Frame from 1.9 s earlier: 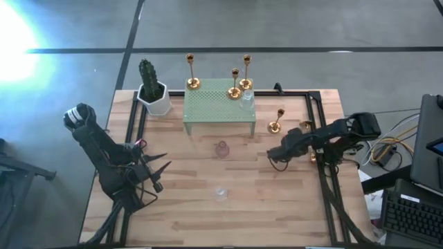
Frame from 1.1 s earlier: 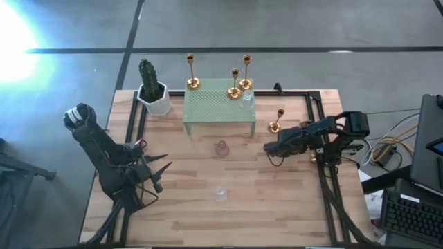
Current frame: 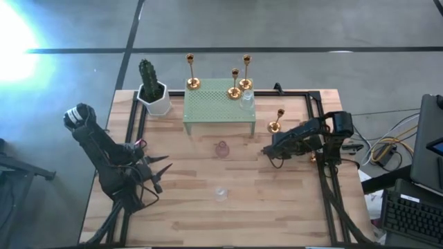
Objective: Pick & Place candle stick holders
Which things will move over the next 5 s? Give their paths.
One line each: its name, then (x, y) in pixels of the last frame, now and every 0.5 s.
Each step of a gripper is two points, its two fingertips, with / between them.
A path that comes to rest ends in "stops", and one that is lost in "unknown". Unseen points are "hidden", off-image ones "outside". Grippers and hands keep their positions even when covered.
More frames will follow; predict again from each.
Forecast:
tall gold candlestick holder: (309, 140) (309, 140) (309, 140) (306, 144) (307, 151) (306, 154) (303, 155) (299, 156) (296, 157) (295, 163) (296, 171)
robot's right gripper: (310, 148)/(311, 148) (308, 151)/(314, 149) (312, 149)/(313, 148) (307, 154)/(307, 154) (313, 158)/(313, 158) (310, 162)/(310, 162) (301, 158)/(305, 157) (298, 161)/(309, 157) (300, 165)/(305, 163) (308, 170)/(308, 170) (303, 177)/(303, 177)

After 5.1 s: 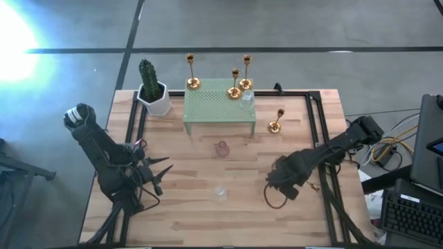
tall gold candlestick holder: (296, 173) (274, 173) (249, 172) (237, 170) (234, 167) (232, 165) (227, 165) (224, 162) (223, 158) (222, 155) (219, 153)
robot's left gripper: (169, 158)/(173, 165) (179, 156)/(182, 164) (181, 155)/(186, 162) (182, 155)/(185, 164) (194, 158)/(192, 167) (205, 157)/(200, 162) (215, 164)/(210, 167) (222, 166)/(218, 168) stops
robot's right gripper: (301, 178)/(301, 178) (277, 172)/(277, 172) (239, 178)/(239, 178) (236, 152)/(236, 152) (239, 148)/(238, 148) (233, 154)/(233, 154) (225, 154)/(225, 153) (224, 147)/(224, 147) (223, 144)/(223, 144) (224, 145)/(222, 144) (233, 146)/(233, 141)

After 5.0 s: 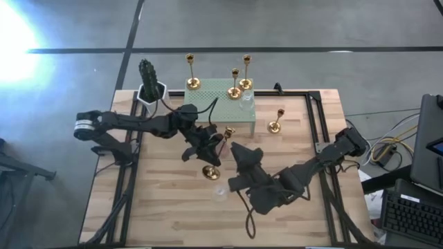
tall gold candlestick holder: (219, 153) (213, 146) (212, 119) (211, 91) (212, 79) (215, 74) stops
robot's left gripper: (219, 165)/(218, 165) (215, 153)/(215, 154) (212, 114)/(212, 115) (216, 91)/(216, 92) (215, 84)/(215, 85) (218, 76)/(218, 77) (218, 74)/(218, 75) (219, 74)/(219, 74) (221, 73)/(222, 74) (221, 77)/(222, 78) (217, 75)/(218, 75)
robot's right gripper: (233, 146)/(233, 141) (245, 148)/(251, 141) (264, 152)/(270, 144) (277, 144)/(283, 141) (283, 139)/(288, 136) stops

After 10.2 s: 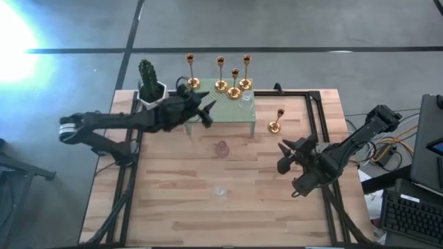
short gold candlestick holder: (276, 122) (276, 122) (276, 122) (276, 122) (276, 122) (277, 121) (278, 117) (278, 117) (273, 125) (270, 131) (269, 130)
robot's left gripper: (209, 92)/(215, 100) (195, 103)/(201, 111) (192, 102)/(199, 110) (193, 102)/(199, 110) (193, 102)/(199, 110) (193, 103)/(199, 111) (193, 103)/(199, 111) (193, 103)/(199, 111) (193, 104)/(199, 112) (196, 108)/(201, 117) (196, 109)/(201, 117)
robot's right gripper: (279, 143)/(283, 140) (272, 142)/(275, 140) (273, 132)/(279, 130) (277, 122)/(285, 121) (276, 122)/(282, 122) (276, 122)/(282, 121) (273, 117)/(279, 116) (280, 113)/(280, 113) (275, 121)/(275, 121) (280, 122)/(280, 122) (284, 138)/(285, 137)

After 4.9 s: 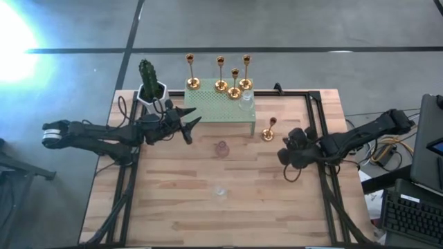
short gold candlestick holder: (269, 130) (269, 130) (269, 130) (269, 130) (273, 128) (279, 126) (268, 132) (247, 141) (233, 143) (230, 143) (228, 143)
robot's left gripper: (196, 109)/(201, 117) (196, 109)/(201, 117) (195, 107)/(200, 115) (195, 107)/(200, 115) (195, 108)/(200, 117) (195, 110)/(200, 118) (206, 126)/(207, 136) (223, 137)/(221, 147) (227, 140)/(224, 150) stops
robot's right gripper: (283, 139)/(283, 139) (270, 139)/(276, 135) (270, 135)/(279, 131) (268, 128)/(276, 125) (268, 122)/(271, 121) (273, 120)/(274, 120) (268, 123)/(268, 123) (239, 137)/(239, 137) (225, 139)/(225, 139) (221, 139)/(221, 139) (221, 140)/(221, 140)

